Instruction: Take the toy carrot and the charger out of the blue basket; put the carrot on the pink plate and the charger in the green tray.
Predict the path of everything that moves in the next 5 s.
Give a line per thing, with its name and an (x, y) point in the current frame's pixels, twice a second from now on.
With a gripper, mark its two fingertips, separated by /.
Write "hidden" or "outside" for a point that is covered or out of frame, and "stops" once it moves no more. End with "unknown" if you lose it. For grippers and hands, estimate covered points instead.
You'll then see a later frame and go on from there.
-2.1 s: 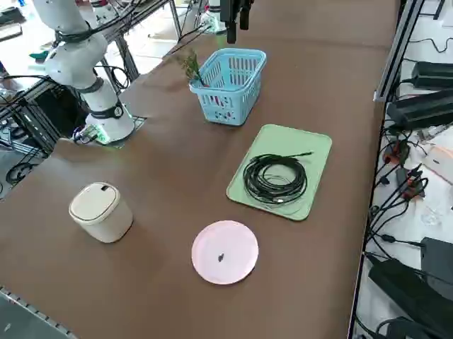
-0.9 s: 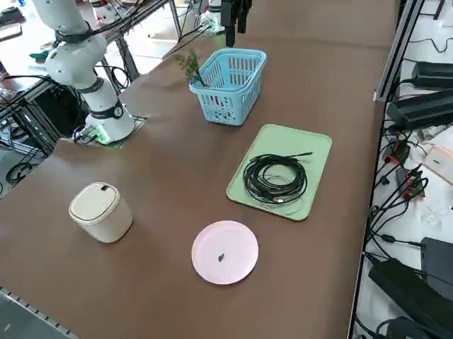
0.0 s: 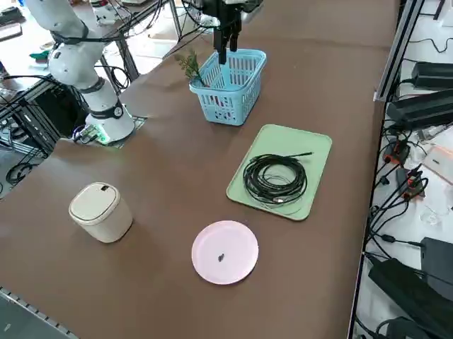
toy carrot with green leaves: (202, 83) (202, 83) (202, 83) (202, 83) (202, 83) (202, 83) (202, 83) (202, 83) (201, 82) (201, 77) (203, 59)
gripper: (222, 63)/(234, 51) (222, 69)/(233, 57) (219, 79)/(230, 67) (220, 83)/(230, 72) (213, 92)/(223, 82) (209, 96)/(219, 86) (207, 101)/(217, 90) (207, 102)/(217, 92) (210, 101)/(215, 96) (214, 98)/(218, 94) (214, 86)/(218, 82)

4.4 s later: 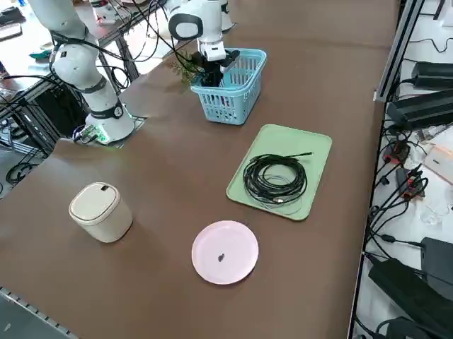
toy carrot with green leaves: (200, 81) (203, 63) (205, 46) (208, 38) (210, 41) (195, 97) (190, 142) (189, 183) (187, 224) (188, 239) (191, 246)
gripper: (212, 100)/(216, 95) (215, 90)/(219, 85) (213, 75)/(218, 71) (218, 46)/(223, 42) (219, 69)/(224, 63) (212, 119)/(218, 111) (207, 189)/(211, 179) (212, 223)/(215, 213) (211, 246)/(214, 235) (213, 247)/(215, 236) (214, 249)/(217, 237)

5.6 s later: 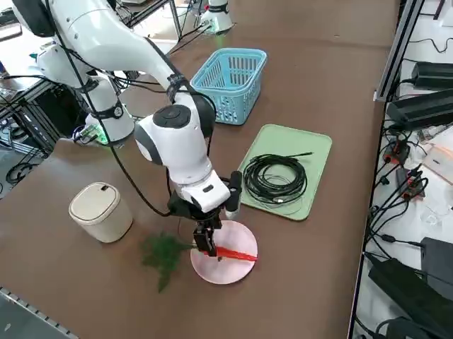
gripper: (212, 255)/(218, 228) (219, 249)/(225, 221) (221, 180)/(230, 154) (223, 93)/(236, 76) (226, 66)/(239, 56) (226, 77)/(237, 66) (231, 83)/(239, 72) (233, 95)/(240, 84) (234, 101)/(241, 89) (234, 106)/(240, 95) (237, 105)/(239, 101)

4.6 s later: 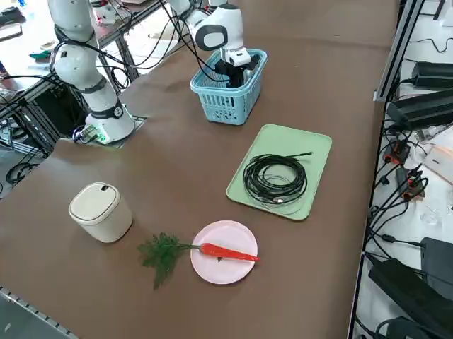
charger with coiled white cable: hidden hidden hidden hidden hidden hidden (236, 57) (245, 61) (270, 88) (280, 106) (275, 114)
gripper: (234, 106)/(240, 97) (237, 104)/(239, 103) (239, 102)/(239, 101) (233, 94)/(233, 94) (228, 80)/(228, 80) (227, 63)/(227, 63) (233, 52)/(233, 52) (245, 56)/(245, 56) (272, 85)/(273, 84) (283, 109)/(283, 109) (283, 116)/(283, 115)

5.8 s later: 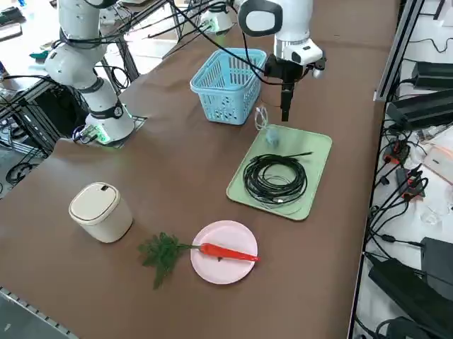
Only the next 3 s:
gripper: (285, 120)/(287, 108) (286, 124)/(288, 108) (297, 113)/(299, 97) (276, 68)/(283, 52) (245, 37)/(256, 22) (242, 45)/(253, 30) (242, 45)/(253, 30)

